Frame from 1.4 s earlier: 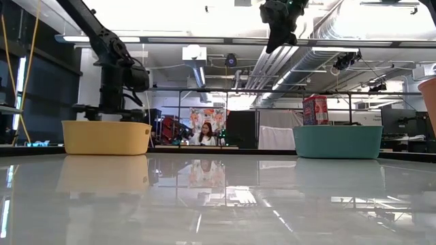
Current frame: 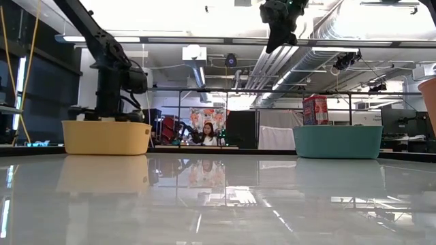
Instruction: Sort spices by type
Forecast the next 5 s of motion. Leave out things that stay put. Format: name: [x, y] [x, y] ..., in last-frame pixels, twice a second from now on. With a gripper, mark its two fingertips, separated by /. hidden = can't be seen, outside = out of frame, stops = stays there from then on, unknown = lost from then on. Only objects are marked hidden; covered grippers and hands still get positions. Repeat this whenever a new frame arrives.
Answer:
small glass spice jar: hidden hidden hidden [224, 97] [235, 68] [236, 62] [230, 61] [230, 63] [230, 63] [231, 60] [234, 63]
robot's left gripper: [99, 144]/[110, 145] [125, 106]/[134, 106] [187, 65]/[194, 61] [225, 95]/[234, 93] [233, 74]/[240, 76] [235, 65]/[243, 67] [230, 59]/[238, 61] [231, 61]/[239, 63] [231, 57]/[239, 58] [230, 57]/[239, 58] [221, 70]/[231, 75]
robot's right gripper: [267, 53]/[267, 53] [258, 49]/[258, 49] [251, 41]/[251, 41] [250, 51]/[251, 57] [249, 44]/[241, 52] [244, 52]/[237, 57] [236, 57]/[230, 61] [236, 55]/[231, 58] [236, 55]/[231, 57] [234, 54]/[230, 56] [237, 57]/[233, 59]

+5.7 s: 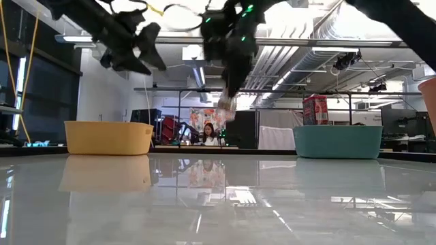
small glass spice jar: [227, 105] [222, 133] [219, 145] [218, 145] [218, 145] [218, 145] [218, 145] [204, 135] [180, 118] [156, 101] [123, 109]
robot's left gripper: [152, 76]/[165, 71] [152, 51]/[165, 45] [154, 48]/[166, 42] [138, 59]/[151, 55] [169, 62]/[180, 54] [221, 102]/[231, 90] [211, 124]/[224, 117] [210, 147]/[222, 144] [216, 145]/[221, 144] [172, 97]/[176, 97] [111, 109]/[119, 110]
robot's right gripper: [232, 93]/[230, 97] [232, 140]/[228, 142] [229, 140]/[223, 142] [229, 116]/[225, 119] [247, 80]/[249, 85] [266, 50]/[272, 58] [269, 50]/[274, 57] [269, 50]/[274, 57] [268, 50]/[274, 57] [266, 50]/[272, 57] [263, 49]/[269, 56]

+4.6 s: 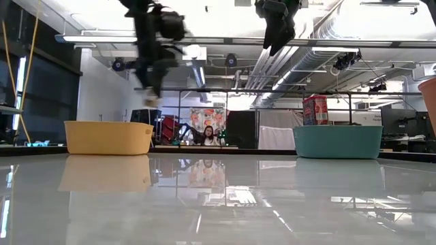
small glass spice jar: [151, 97] [116, 112] [88, 125] [84, 131] hidden hidden hidden hidden hidden hidden hidden
robot's left gripper: [155, 96]/[160, 96] [106, 109]/[115, 110] [81, 122]/[90, 124] [78, 126]/[89, 128] [73, 126]/[91, 129] [90, 113]/[107, 115] [105, 126]/[106, 126] [98, 131]/[98, 131] [94, 132]/[94, 132] [91, 131]/[91, 131] [126, 133]/[126, 133]
robot's right gripper: [265, 49]/[271, 56] [261, 48]/[267, 55] [260, 47]/[266, 55] [260, 47]/[265, 54] [259, 47]/[265, 54] [258, 47]/[264, 54] stops

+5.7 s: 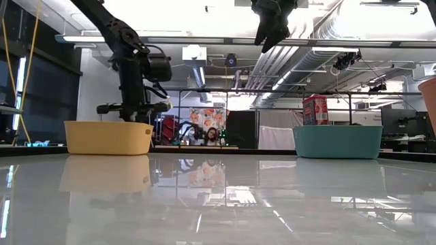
robot's left gripper: [138, 138]/[138, 138] [131, 130]/[131, 130] [132, 131]/[132, 131] [139, 131]/[139, 131] [141, 108]/[141, 108] [182, 25]/[182, 25] outside [150, 21]/[150, 21] [130, 60]/[130, 60] [122, 87]/[122, 87] [116, 44]/[116, 43]
robot's right gripper: [256, 45]/[262, 53] [256, 45]/[262, 53] [254, 45]/[261, 52] [254, 45]/[261, 52] [254, 45]/[261, 52] [279, 43]/[280, 50] [326, 48]/[326, 48] [303, 40]/[303, 40] [299, 34]/[299, 34] [315, 40]/[315, 40] [336, 47]/[336, 47]

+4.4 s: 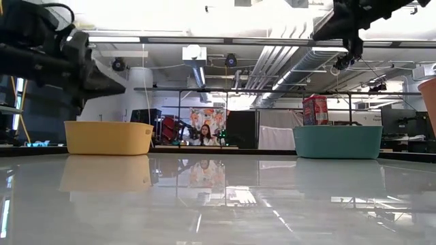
robot's left gripper: [126, 89]/[126, 89] [116, 43]/[116, 43] [117, 47]/[117, 47] [117, 47]/[117, 47] [117, 47]/[117, 47] [117, 50]/[117, 50] [117, 51]/[117, 51] [117, 52]/[117, 52] [116, 53]/[116, 53] [116, 62]/[116, 62] [116, 64]/[116, 64]
robot's right gripper: [311, 38]/[311, 39] [336, 44]/[336, 44] [321, 47]/[321, 47] [322, 55]/[322, 55] [329, 88]/[329, 88] [337, 92]/[337, 92] [344, 44]/[344, 44] [347, 50]/[347, 50] stops

